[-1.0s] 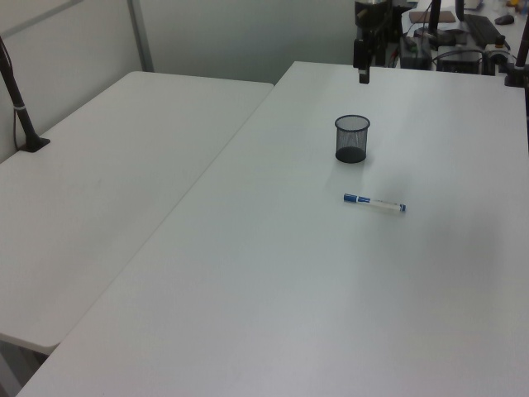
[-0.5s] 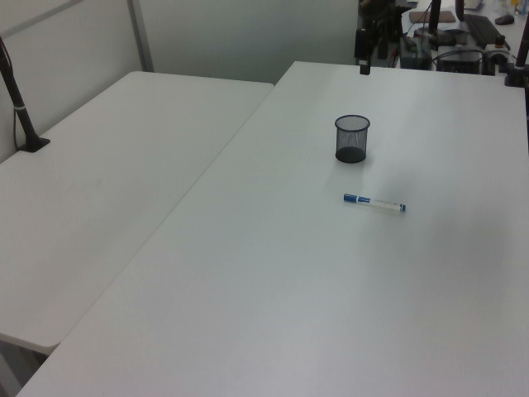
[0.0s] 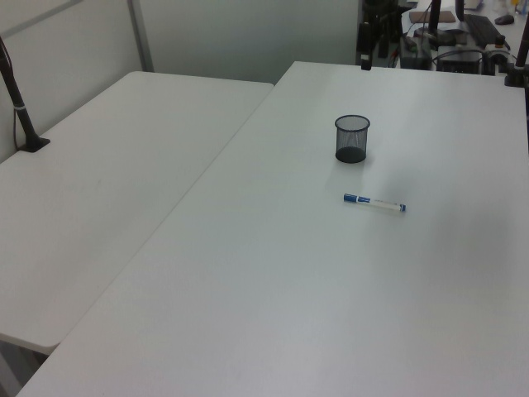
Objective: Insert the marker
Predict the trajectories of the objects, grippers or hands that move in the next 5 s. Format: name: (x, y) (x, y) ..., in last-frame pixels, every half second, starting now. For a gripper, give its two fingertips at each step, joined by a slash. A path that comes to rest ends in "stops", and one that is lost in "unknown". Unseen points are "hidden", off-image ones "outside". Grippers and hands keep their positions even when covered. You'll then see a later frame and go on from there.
blue and white marker: (374, 203) (374, 203) (374, 203) (374, 203) (374, 203) (374, 203) (374, 201) (368, 177) (353, 116) (344, 88) (342, 98)
gripper: (382, 58)/(366, 70) (383, 57)/(370, 69) (374, 84)/(365, 97) (370, 144)/(366, 159) (366, 174)/(364, 187) (364, 190)/(363, 202) (358, 199)/(358, 204) (355, 196)/(354, 200) (336, 113)/(334, 116) (334, 74)/(331, 77) (335, 88)/(332, 90)

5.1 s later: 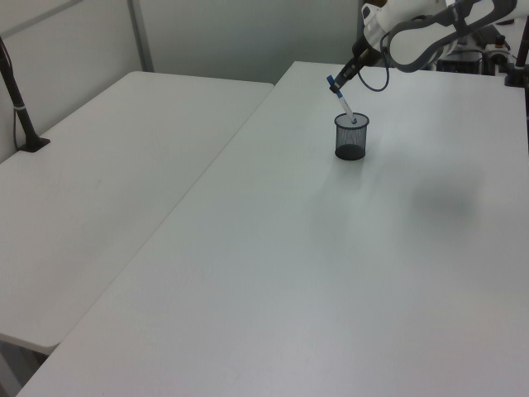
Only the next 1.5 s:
blue and white marker: (342, 99) (343, 111) (347, 125) (348, 130)
gripper: (335, 88)/(333, 91) (338, 96)/(335, 99) (352, 105)/(343, 113) (382, 62)/(373, 69)

